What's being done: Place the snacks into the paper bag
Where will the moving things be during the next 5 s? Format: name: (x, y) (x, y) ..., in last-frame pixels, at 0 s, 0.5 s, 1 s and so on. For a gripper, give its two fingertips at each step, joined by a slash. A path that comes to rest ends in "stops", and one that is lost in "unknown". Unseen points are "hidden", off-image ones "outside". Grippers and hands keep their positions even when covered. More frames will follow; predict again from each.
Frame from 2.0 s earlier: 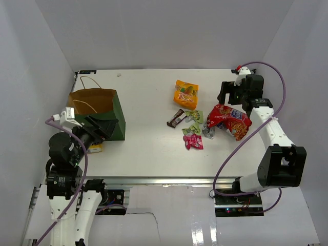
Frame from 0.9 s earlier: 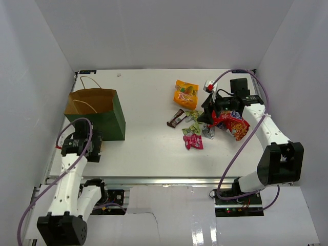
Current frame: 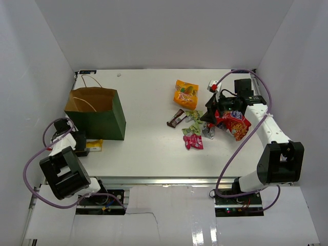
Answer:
yellow snack packet: (92, 147) (91, 147) (84, 140) (60, 110) (60, 89) (75, 84) hidden hidden hidden hidden hidden
brown chocolate bar: (177, 118) (177, 118) (177, 118) (177, 118) (177, 118) (177, 118) (177, 118) (177, 118) (177, 118) (178, 119) (154, 102)
robot's left gripper: (87, 153)/(87, 139) (87, 152)/(87, 145) (85, 149)/(84, 146) (48, 113)/(47, 110) (52, 91)/(52, 88) (79, 87)/(80, 84) (80, 101)/(84, 85) (57, 79)/(73, 68) (68, 96)/(89, 94) (72, 97)/(92, 95) (72, 89)/(91, 88)
robot's right gripper: (200, 118)/(205, 106) (200, 119)/(205, 107) (200, 119)/(205, 107) (199, 118)/(204, 106) (199, 118)/(204, 105) (199, 119)/(204, 107) (199, 120)/(203, 107) (193, 136)/(186, 120) (179, 126)/(171, 114) (177, 124)/(175, 120) (152, 106)/(152, 105)

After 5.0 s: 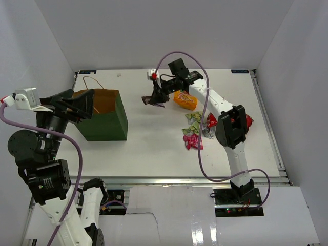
brown chocolate bar: (153, 101) (109, 84) (99, 96) hidden hidden hidden hidden hidden hidden hidden hidden
small pink-red snack packet: (193, 142) (193, 142) (193, 142) (193, 142) (193, 142) (193, 142) (194, 142) (195, 142) (192, 141) (173, 134) (130, 80)
robot's left gripper: (72, 88)/(92, 88) (75, 88)/(94, 90) (80, 95)/(98, 98) (97, 97)/(108, 95) (110, 101)/(117, 97) (175, 115)/(190, 114) (183, 135)/(197, 137) (184, 140)/(197, 143) (187, 143)/(190, 144) (175, 139)/(179, 140) (123, 79)/(127, 78)
robot's right gripper: (149, 103)/(149, 102) (100, 83)/(100, 81) (93, 95)/(96, 87) (132, 83)/(136, 68) (188, 118)/(194, 106) (202, 116)/(212, 106) (211, 122)/(223, 115) (211, 124)/(222, 117) (211, 124)/(222, 117) (209, 127)/(218, 119) (208, 129)/(215, 120)

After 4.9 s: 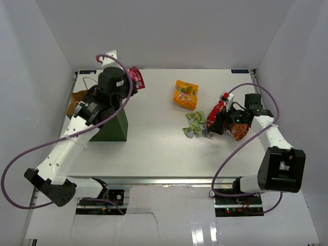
small pink-red snack packet: (135, 78) (112, 89) (107, 106) hidden hidden hidden hidden hidden hidden hidden hidden
small silver snack packet: (208, 131) (208, 131) (208, 131) (208, 131) (208, 131) (212, 130) (213, 128) (212, 128) (211, 129) (198, 114) (136, 86)
robot's left gripper: (132, 84)/(136, 83) (103, 93)/(107, 92) (92, 101)/(107, 98) (101, 94)/(120, 91) (127, 102)/(140, 101) (128, 105)/(140, 103) (128, 105)/(140, 104) (128, 105)/(140, 104) (128, 105)/(140, 104) (129, 104)/(140, 104) (114, 84)/(126, 91)
robot's right gripper: (208, 129)/(215, 120) (207, 129)/(215, 120) (207, 129)/(214, 120) (208, 122)/(215, 108) (202, 130)/(202, 117) (201, 140)/(207, 130) (201, 135)/(209, 126) (205, 131)/(213, 123) (206, 131)/(210, 128) (203, 125)/(204, 124) (135, 90)/(136, 89)

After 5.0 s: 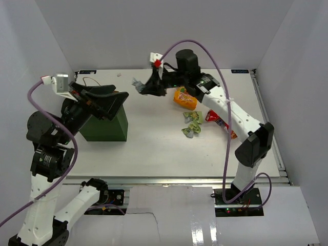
small silver snack packet: (140, 86) (97, 88) hidden hidden hidden hidden hidden hidden hidden hidden hidden
small green snack packet: (192, 130) (192, 130) (192, 130) (192, 130) (192, 130) hidden hidden (162, 96) hidden (110, 109) hidden
robot's left gripper: (115, 85)/(127, 91) (105, 87)/(117, 95) (118, 86)/(129, 91) (172, 108)/(184, 109) (181, 130)/(192, 137) (188, 127)/(197, 136) (189, 128)/(191, 130) (168, 106)/(171, 107) (110, 92)/(114, 92) (102, 97)/(116, 97) (107, 90)/(125, 89)
robot's right gripper: (141, 91)/(141, 89) (99, 95)/(100, 94) (105, 97)/(107, 89) (190, 99)/(195, 91) (209, 118)/(216, 109) (209, 118)/(216, 110) (210, 115)/(216, 107) (206, 116)/(211, 107) (197, 119)/(200, 109) (196, 119)/(200, 109) (191, 121)/(191, 108)

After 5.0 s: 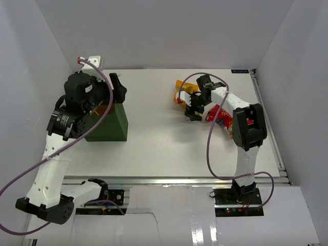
small green snack packet: (194, 115) (195, 116) (161, 107) (116, 96) (96, 93) hidden hidden hidden hidden hidden hidden
large red snack bag: (231, 118) (231, 118) (231, 118) (231, 118) (231, 118) (231, 118) (231, 118) (230, 119) (229, 119) (225, 119) (201, 113)
robot's left gripper: (107, 89)/(125, 89) (106, 94)/(122, 95) (104, 88)/(119, 89) (105, 90)/(118, 95) (103, 94)/(115, 101) (107, 95)/(119, 101) (122, 98)/(134, 102) (121, 99)/(133, 105) stops
robot's right gripper: (191, 120)/(191, 107) (193, 119)/(193, 112) (178, 117)/(178, 115) (106, 90)/(107, 87) (95, 97)/(98, 91) (121, 88)/(126, 77) (206, 111)/(217, 99) (222, 123)/(233, 112) (225, 120)/(230, 116) (222, 118)/(222, 118) (199, 109)/(199, 109)

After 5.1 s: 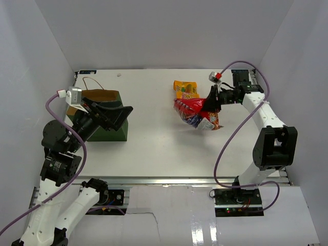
large red snack bag: (198, 113) (189, 108) (188, 108) (190, 110) (189, 123) (188, 130) (175, 122) (171, 109) (133, 70) (89, 62) (75, 69)
robot's left gripper: (121, 101)/(132, 105) (146, 102)/(156, 97) (165, 104)/(175, 93) (169, 115)/(177, 100) (174, 121)/(180, 109) (178, 121)/(178, 121) (172, 111)/(172, 111) (168, 95)/(168, 95) (125, 53)/(125, 53) (77, 40)/(77, 40) (59, 52)/(59, 52)
robot's right gripper: (197, 108)/(197, 108) (185, 99)/(185, 99) (185, 98)/(185, 98) (186, 99)/(186, 99) (183, 111)/(183, 111) (183, 119)/(183, 119) (186, 118)/(187, 111) (191, 108)/(192, 100) (197, 103)/(200, 95) (198, 104)/(202, 97) (198, 104)/(202, 96)

